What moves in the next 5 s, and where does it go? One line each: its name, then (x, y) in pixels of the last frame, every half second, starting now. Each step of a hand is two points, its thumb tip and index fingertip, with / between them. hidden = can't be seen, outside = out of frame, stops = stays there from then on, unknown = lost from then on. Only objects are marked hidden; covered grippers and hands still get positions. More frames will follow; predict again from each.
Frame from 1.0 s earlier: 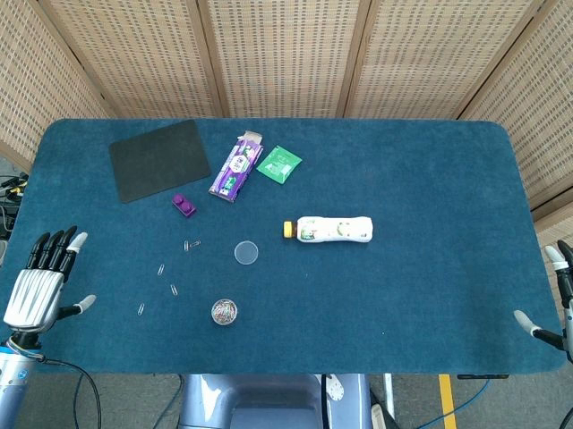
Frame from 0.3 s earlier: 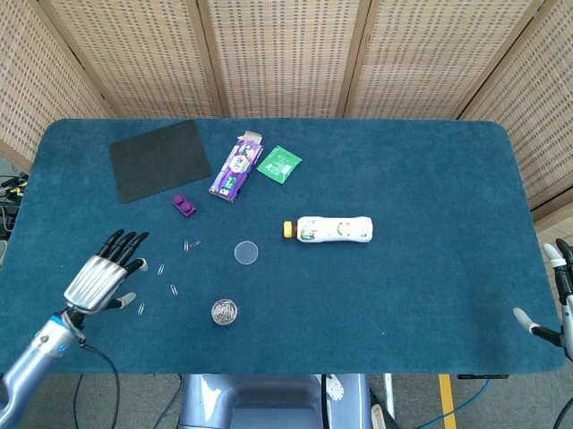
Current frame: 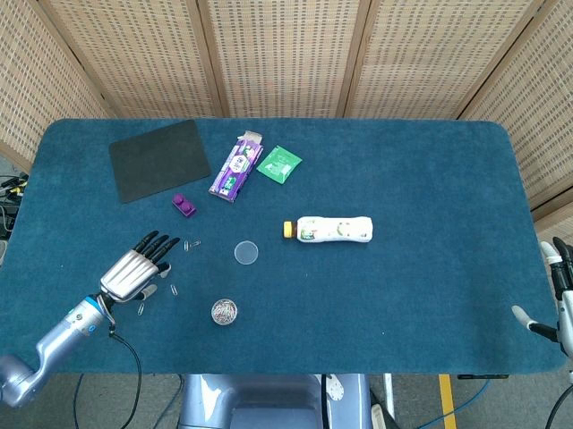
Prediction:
silver paper clip: (174, 290) (174, 290) (174, 290) (174, 290) (176, 283) (203, 294) (225, 310) stops
left robot hand: (156, 287)/(163, 275) (166, 295)/(173, 287) (170, 291)/(174, 286) (171, 291)/(174, 287) (172, 283)/(175, 279) (198, 294)/(201, 290) (219, 311)/(228, 302) (201, 314)/(228, 285) (151, 311)/(170, 288) (121, 316)/(137, 292) (134, 314)/(149, 290)

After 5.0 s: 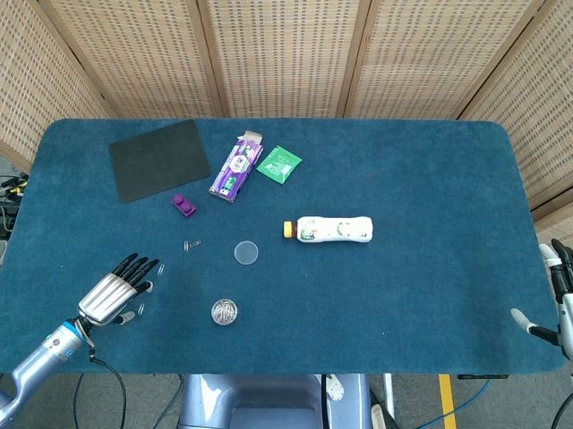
silver paper clip: (141, 309) (146, 307) (147, 307) (147, 307) (147, 307) (147, 307) (147, 307) (148, 307) (148, 308) (155, 306) (192, 294)
left robot hand: (134, 314)/(149, 290) (149, 312)/(165, 290) (145, 310)/(156, 291) (142, 308)/(149, 295) (141, 309)/(147, 299) (142, 308)/(146, 302) (144, 307)/(148, 301) (145, 309)/(148, 304) (146, 309)/(148, 305) (153, 306)/(156, 302) (190, 294)/(192, 290)

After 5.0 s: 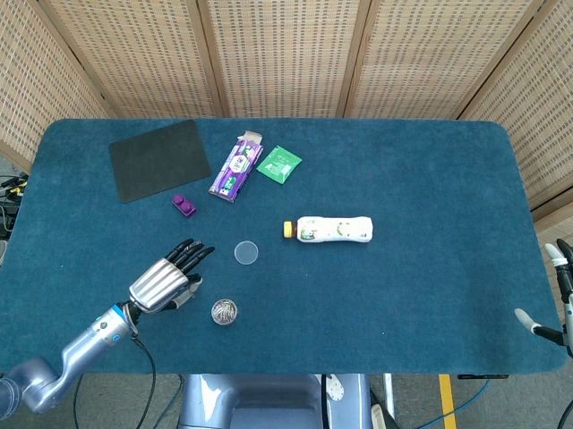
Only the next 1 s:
silver paper clip: (192, 294) (216, 309) (223, 311)
left robot hand: (190, 294)/(192, 290) (211, 309)/(214, 306) (213, 313)/(228, 296)

